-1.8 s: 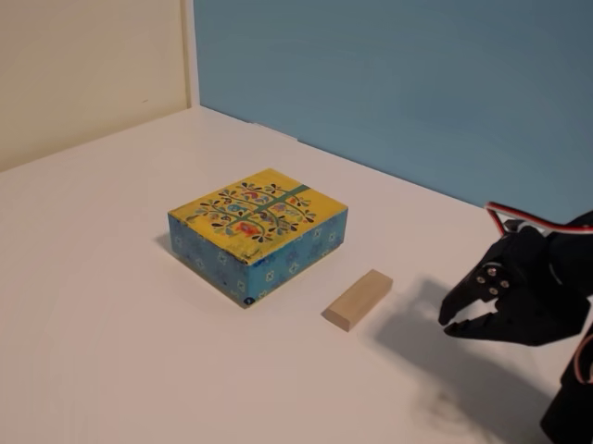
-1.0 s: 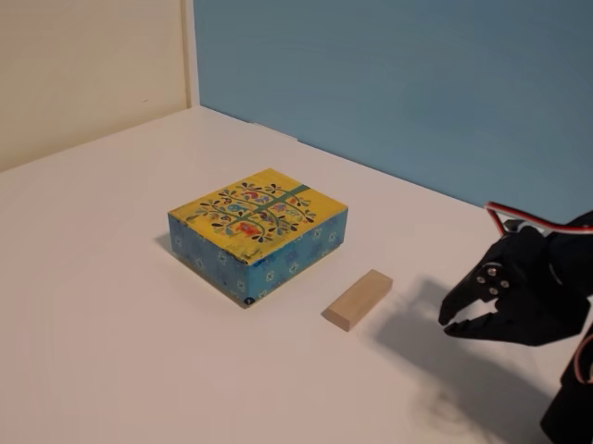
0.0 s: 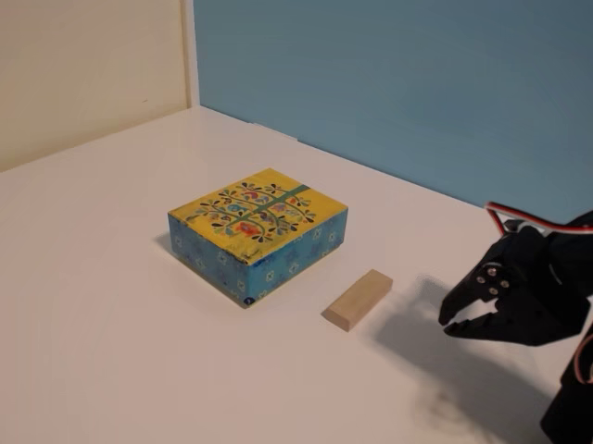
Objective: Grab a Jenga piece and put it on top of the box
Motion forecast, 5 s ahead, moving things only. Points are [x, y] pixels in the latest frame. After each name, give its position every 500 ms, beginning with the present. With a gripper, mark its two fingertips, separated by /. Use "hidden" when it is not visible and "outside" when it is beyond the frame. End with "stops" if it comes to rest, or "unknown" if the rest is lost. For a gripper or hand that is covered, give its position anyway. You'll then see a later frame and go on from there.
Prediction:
gripper: [447, 331]/[447, 331] [447, 331]/[447, 331] [447, 331]/[447, 331] [447, 327]/[447, 327] [416, 297]/[416, 297] [420, 273]/[420, 273] [432, 271]/[432, 271] [423, 259]/[423, 259] [411, 257]/[411, 257] [399, 247]/[399, 247] [387, 270]/[387, 270]

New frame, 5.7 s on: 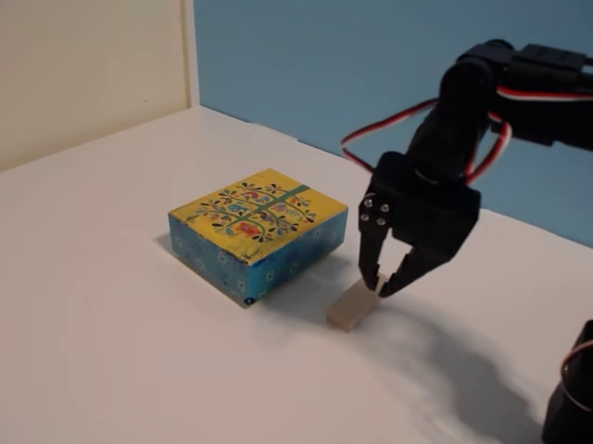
gripper: [379, 293]/[379, 293] [379, 299]/[328, 277] [378, 304]/[326, 281] [388, 329]/[336, 310] [390, 339]/[343, 323] [381, 335]/[336, 316] [371, 318]/[331, 293] [377, 318]/[340, 293] [380, 319]/[344, 293] [379, 327]/[343, 302] [375, 327]/[341, 301]

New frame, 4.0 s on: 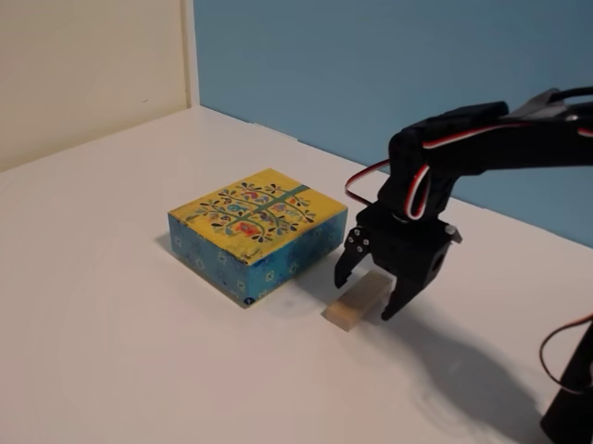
wooden Jenga block: [358, 300] [359, 300] [361, 301] [363, 302] [370, 266] [375, 222] [354, 197] [305, 191] [269, 174] [276, 192] [283, 211]
gripper: [380, 319]/[344, 293] [379, 327]/[343, 302] [375, 327]/[341, 301] [368, 323]/[353, 311] [373, 309]/[358, 297] [381, 241]/[363, 228] [359, 209]/[341, 196] [308, 218]/[289, 205] [266, 189]/[248, 173] [268, 200]/[251, 185] [287, 230]/[271, 218]

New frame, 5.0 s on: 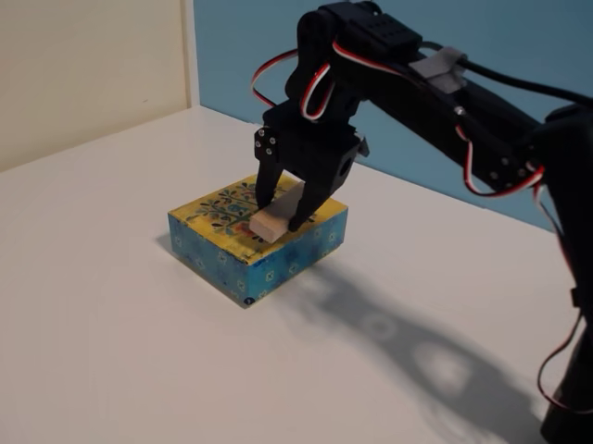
wooden Jenga block: [283, 211] [276, 208] [269, 205] [264, 207] [261, 217] [258, 227] stops
gripper: [287, 230]/[271, 218] [275, 217]/[259, 205] [272, 219]/[256, 207] [273, 223]/[245, 202] [274, 222]/[244, 200] [295, 196]/[262, 172] [353, 206]/[318, 186] [390, 233]/[353, 215] [393, 263]/[357, 244] [403, 265]/[368, 241] [403, 252]/[373, 221]

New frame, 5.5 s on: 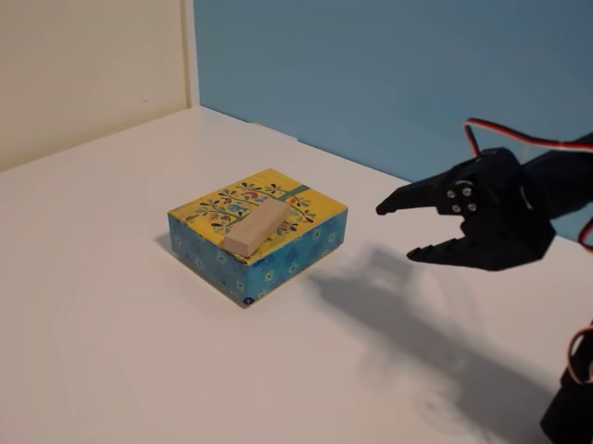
gripper: [405, 256]/[381, 220] [410, 256]/[395, 222] [414, 281]/[413, 279] [429, 315]/[429, 315] [447, 339]/[447, 338] stops

